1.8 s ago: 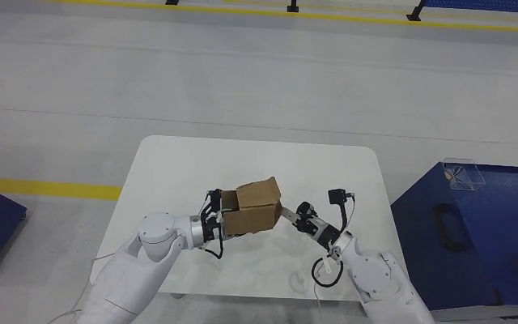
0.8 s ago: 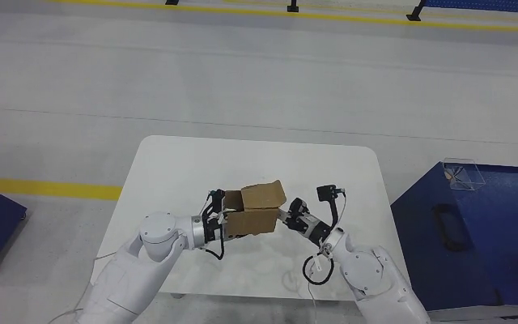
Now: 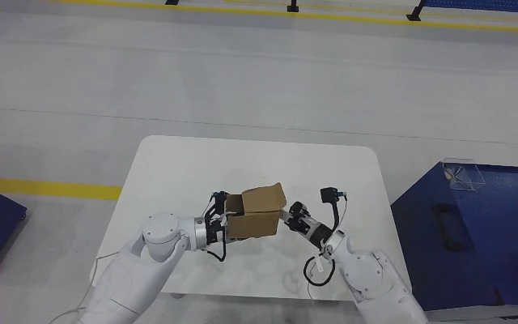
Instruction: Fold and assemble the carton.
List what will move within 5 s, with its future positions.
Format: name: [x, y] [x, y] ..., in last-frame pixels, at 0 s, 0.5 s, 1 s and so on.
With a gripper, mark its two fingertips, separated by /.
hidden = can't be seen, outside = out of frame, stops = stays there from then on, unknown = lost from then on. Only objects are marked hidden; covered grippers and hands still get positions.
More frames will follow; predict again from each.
brown cardboard carton: [254, 213] [254, 213] [259, 209] [270, 216] [261, 219] hidden hidden [250, 226] stops
robot's left gripper: [269, 222]/[269, 221] [268, 222]/[268, 221] [269, 217]/[269, 217] [286, 241]/[286, 240] [270, 243]/[270, 243] [258, 239]/[258, 239] [266, 248]/[253, 229] [265, 242]/[247, 194] [258, 247]/[249, 197] [233, 243]/[243, 197] [193, 250]/[226, 219]
robot's right gripper: [273, 209]/[291, 208] [374, 181]/[377, 179] [379, 184]/[381, 182] [379, 184]/[381, 182] [379, 184]/[381, 182] [379, 184]/[381, 182] [379, 184]/[381, 182] [379, 184]/[381, 182] [379, 184]/[381, 182] [319, 185]/[349, 181] [274, 202]/[313, 186]

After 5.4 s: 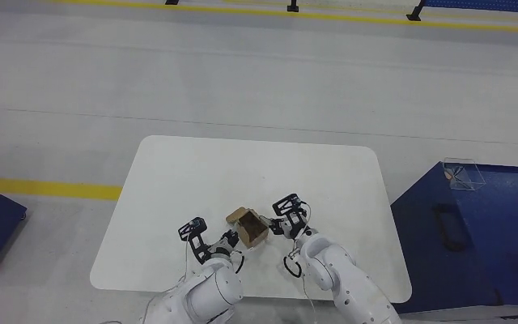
brown cardboard carton: [250, 226] [250, 226] [250, 226] [250, 226] [252, 225] [257, 222] [261, 220] stops
robot's left gripper: [204, 247]/[241, 222] [211, 247]/[248, 225] [219, 247]/[257, 227] [202, 236]/[230, 201] [205, 238]/[230, 201] [205, 238]/[230, 201] [205, 238]/[230, 201] [215, 235]/[233, 198] [245, 236]/[247, 202] [256, 238]/[250, 205] [250, 235]/[240, 202]
robot's right gripper: [258, 219]/[294, 198] [254, 222]/[290, 201] [256, 217]/[292, 198] [255, 224]/[289, 202] [239, 242]/[272, 212] [260, 236]/[294, 211] [278, 224]/[315, 204] [281, 201]/[321, 186] [267, 200]/[307, 183] [262, 205]/[300, 187] [264, 208]/[301, 190]

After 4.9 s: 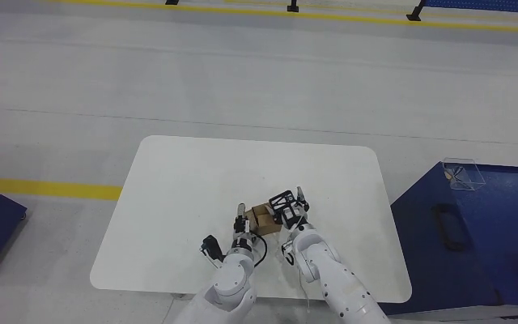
brown cardboard carton: [264, 220] [264, 217] [264, 215] [264, 215] [264, 215] [265, 214] [267, 211] [268, 209] [269, 210] [285, 218] [291, 221]
robot's left gripper: [252, 235]/[241, 203] [240, 227]/[229, 199] [249, 224]/[237, 196] [250, 225]/[234, 195] [249, 224]/[227, 201] [242, 218]/[222, 196] [235, 198]/[211, 184] [251, 197]/[232, 180] [243, 192]/[226, 172] [263, 210]/[253, 183] [268, 226]/[258, 197]
robot's right gripper: [264, 207]/[301, 189] [263, 211]/[299, 192] [262, 212]/[298, 193] [271, 199]/[311, 183] [269, 199]/[308, 183] [268, 202]/[306, 185] [267, 203]/[304, 185] [269, 202]/[307, 184] [302, 192]/[345, 182] stops

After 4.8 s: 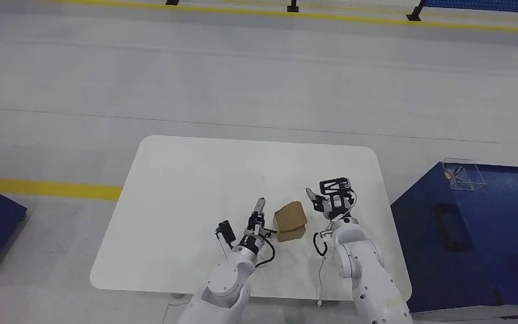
robot's left gripper: [271, 227]/[262, 197] [269, 224]/[266, 195] [270, 238]/[284, 210] [273, 231]/[286, 211] [282, 235]/[293, 220] [280, 234]/[291, 217] [280, 235]/[292, 219] [279, 237]/[290, 220] [278, 238]/[289, 221] [272, 232]/[290, 212] [260, 219]/[292, 217]
robot's right gripper: [304, 190]/[347, 182] [307, 193]/[350, 185] [309, 208]/[348, 196] [303, 205]/[343, 193] [305, 202]/[345, 191] [301, 205]/[341, 192] [298, 210]/[335, 195] [298, 212]/[334, 197] [298, 211]/[334, 195] [299, 212]/[336, 197] [302, 202]/[339, 193]

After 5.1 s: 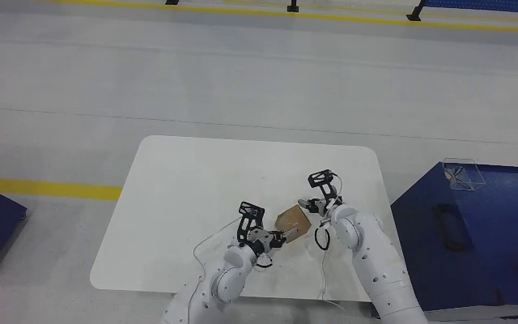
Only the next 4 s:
brown cardboard carton: [293, 224] [287, 226] [288, 224] [286, 223] [284, 223] [285, 218] [290, 212] stops
robot's left gripper: [262, 216]/[298, 230] [261, 219]/[293, 250] [271, 215]/[301, 240] [282, 220]/[300, 232] [274, 233]/[282, 224] [242, 225]/[259, 213] [272, 204]/[283, 208] [293, 204]/[294, 204] [295, 204]/[296, 204]
robot's right gripper: [297, 202]/[332, 191] [282, 205]/[314, 187] [298, 200]/[332, 188] [325, 188]/[362, 187] [318, 194]/[354, 192] stops

